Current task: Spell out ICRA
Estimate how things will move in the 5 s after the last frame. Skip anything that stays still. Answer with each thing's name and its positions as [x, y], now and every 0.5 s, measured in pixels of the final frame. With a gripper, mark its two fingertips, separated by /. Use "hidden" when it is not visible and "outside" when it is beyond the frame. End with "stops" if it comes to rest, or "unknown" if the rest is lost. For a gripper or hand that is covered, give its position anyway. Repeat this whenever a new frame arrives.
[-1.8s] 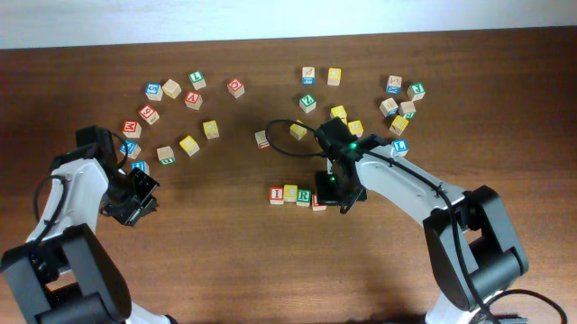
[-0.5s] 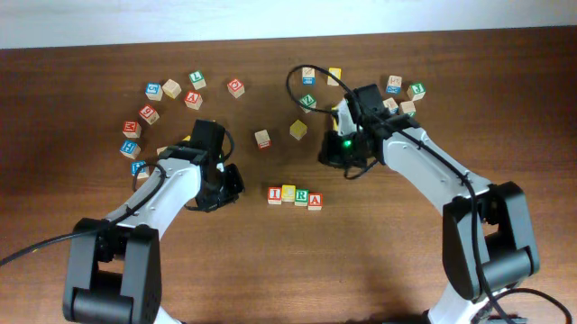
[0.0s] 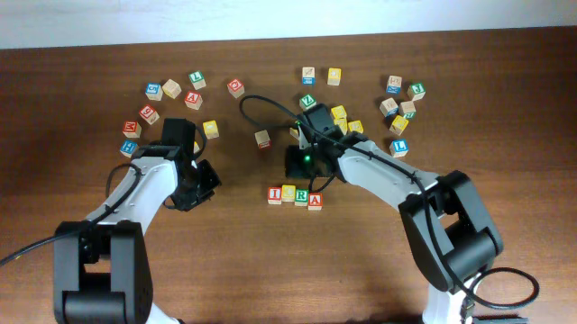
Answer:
robot's left gripper: [209, 195]/[209, 195] [209, 195]/[209, 195] [209, 195]/[209, 195] [209, 195]/[209, 195] [244, 182]/[244, 182] [253, 193]/[253, 193] [261, 195]/[261, 195] [259, 199]/[259, 199] [256, 201]/[256, 201] [193, 177]/[193, 177] [141, 201]/[175, 170]
robot's right gripper: [289, 168]/[289, 168] [286, 180]/[286, 180] [283, 183]/[283, 183] [283, 182]/[283, 182] [352, 183]/[352, 184] [341, 204]/[341, 204] [323, 204]/[324, 204] [318, 198]/[318, 198] [326, 205]/[326, 205] [334, 209]/[335, 209] [313, 216]/[313, 216]

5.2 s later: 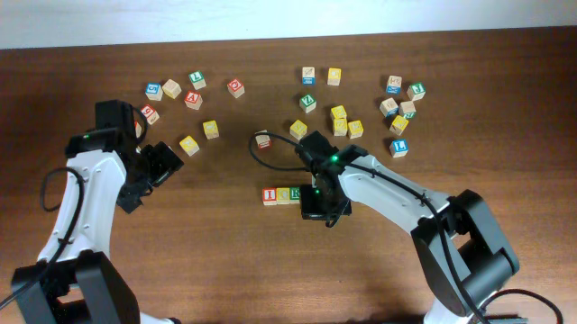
robot's left gripper: [142, 201]/[175, 170] [142, 201]/[175, 170] [142, 201]/[175, 170] [142, 201]/[175, 170] [142, 201]/[175, 170] [159, 193]/[173, 181] [230, 193]/[232, 193] [252, 200]/[253, 200] [258, 199]/[259, 199] [259, 199]/[259, 199] [238, 201]/[238, 201]
robot's right gripper: [313, 217]/[314, 217] [310, 213]/[310, 213] [308, 211]/[309, 211] [307, 210]/[308, 210] [306, 208]/[306, 208] [321, 202]/[321, 203] [332, 193]/[332, 193] [327, 195]/[327, 195] [321, 194]/[321, 194] [319, 196]/[319, 196] [322, 212]/[322, 212]

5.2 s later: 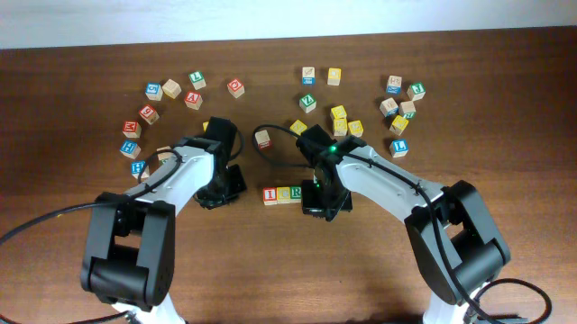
robot's left gripper: [229, 201]/[232, 200] [227, 201]/[232, 199] [226, 201]/[232, 199] [226, 201]/[232, 199] [237, 199]/[237, 199] [252, 197]/[252, 197] [256, 197]/[256, 197] [254, 198]/[257, 197] [247, 200]/[256, 197] [204, 170]/[214, 166] [147, 188]/[200, 170]
robot's right gripper: [315, 215]/[315, 215] [312, 207]/[312, 207] [311, 206]/[311, 206] [311, 206]/[311, 206] [338, 191]/[339, 191] [321, 190]/[321, 190] [315, 193]/[315, 193] [315, 194]/[315, 194] [319, 189]/[330, 190] [337, 171]/[353, 173] [393, 178]/[445, 186]

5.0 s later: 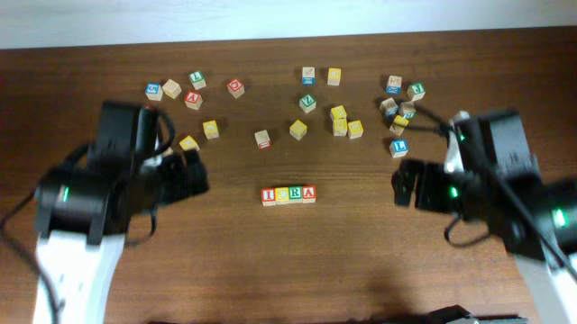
robot's left gripper: [147, 188]/[200, 170] [128, 237]/[176, 212] [128, 237]/[175, 212] [128, 237]/[175, 212] [128, 238]/[175, 213] stops
robot's right gripper: [393, 178]/[445, 186] [398, 197]/[448, 204] [386, 197]/[435, 204] [382, 173]/[430, 171] [394, 188]/[440, 180] [395, 192]/[442, 182] [390, 196]/[436, 187] stops

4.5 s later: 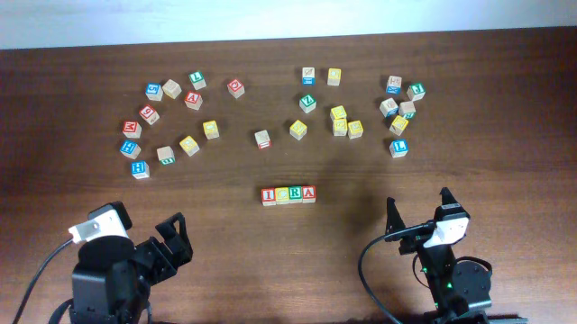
robot's left gripper: [128, 242]/[176, 217] [128, 242]/[176, 217] [128, 242]/[176, 217] [128, 242]/[176, 217] [128, 242]/[176, 217] [128, 242]/[176, 217] [128, 242]/[176, 217] [129, 250]/[176, 225] [159, 193]/[211, 199] [155, 199]/[205, 203] [153, 205]/[202, 205]

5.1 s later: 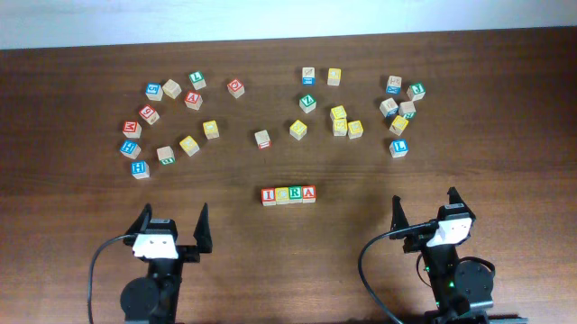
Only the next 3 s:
robot's left gripper: [151, 206]/[199, 205] [137, 210]/[186, 203] stops

